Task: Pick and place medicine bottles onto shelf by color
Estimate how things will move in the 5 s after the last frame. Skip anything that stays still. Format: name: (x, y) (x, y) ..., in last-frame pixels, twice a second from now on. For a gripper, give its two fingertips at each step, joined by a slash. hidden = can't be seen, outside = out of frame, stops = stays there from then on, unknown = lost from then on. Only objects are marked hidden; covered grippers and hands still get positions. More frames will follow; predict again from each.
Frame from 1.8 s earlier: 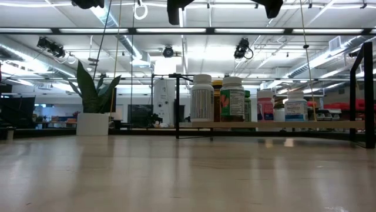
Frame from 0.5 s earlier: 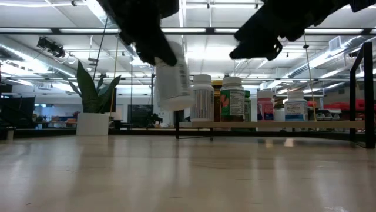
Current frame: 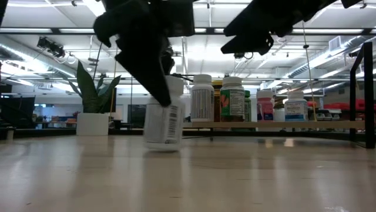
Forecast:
white medicine bottle with barcode: (165, 114) (165, 115) (165, 115) (165, 115) (166, 115) (169, 115) (171, 115) (202, 83) (240, 73) (281, 94) (291, 99)
robot's left gripper: (174, 107)/(170, 106) (180, 101)/(176, 97) (153, 82)/(140, 76) (115, 90)/(96, 82) (103, 85)/(81, 76) (100, 83)/(76, 72) (99, 84)/(76, 72) (103, 83)/(83, 74) (119, 74)/(112, 66) (123, 70)/(116, 60) (122, 71)/(117, 59)
robot's right gripper: (224, 36)/(222, 52) (228, 35)/(224, 54) (218, 35)/(214, 59) (169, 54)/(176, 71) (146, 77)/(159, 91) (157, 90)/(168, 99) (164, 94)/(171, 100) (175, 67)/(180, 76) (239, 56)/(246, 64) (274, 81)/(280, 84) (282, 88)/(290, 92)

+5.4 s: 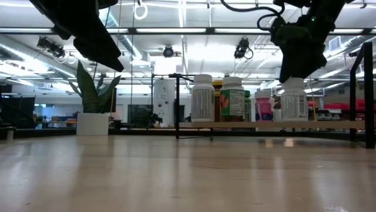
robot's left gripper: (123, 70)/(121, 56) (136, 61)/(148, 47) (140, 60)/(154, 43) (135, 62)/(148, 41) (145, 47)/(158, 19) (147, 41)/(158, 10) (152, 40)/(165, 9) (154, 41)/(167, 8) (155, 42)/(168, 11) (153, 45)/(167, 15) (150, 50)/(162, 19)
robot's right gripper: (281, 83)/(290, 88) (267, 40)/(273, 61) outside/(272, 29) outside outside outside/(329, 8) outside outside outside outside outside

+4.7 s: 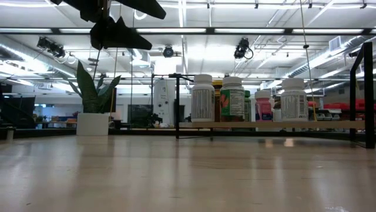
orange prescription bottle: hidden hidden hidden hidden hidden hidden (331, 66) (329, 74) (326, 88) (324, 97) (324, 98)
robot's left gripper: (152, 47)/(165, 17) (150, 51)/(162, 20) (150, 51)/(162, 20) (150, 51)/(161, 20) (150, 51)/(161, 20) (147, 55)/(157, 26) (145, 56)/(154, 26) (139, 63)/(147, 39) (138, 63)/(146, 40) (139, 57)/(148, 34) (140, 52)/(150, 26)
robot's right gripper: outside outside outside outside outside (340, 32)/(327, 42) (329, 47)/(329, 51) (323, 68)/(327, 71) (318, 84)/(325, 85) (318, 89)/(326, 91) (318, 89)/(326, 91)

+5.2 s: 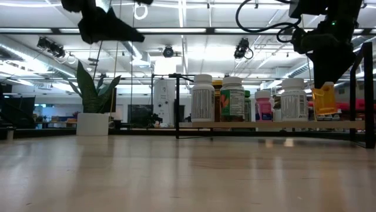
orange prescription bottle: (324, 98) (327, 99) (326, 99) (330, 103) (334, 106) stops
robot's left gripper: (144, 40)/(152, 4) (138, 1)/outside outside outside outside outside outside outside outside (64, 31)/(64, 30) (62, 39)/(62, 39)
robot's right gripper: (318, 89)/(326, 91) (320, 89)/(329, 91) (318, 89)/(329, 91) (317, 89)/(329, 92) (306, 64)/(318, 70) (303, 40)/(310, 52) outside outside outside outside outside

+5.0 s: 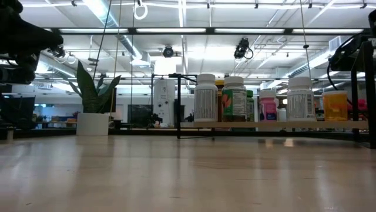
robot's right gripper: outside outside outside (362, 23)/(361, 24) (375, 13)/(373, 14) stops

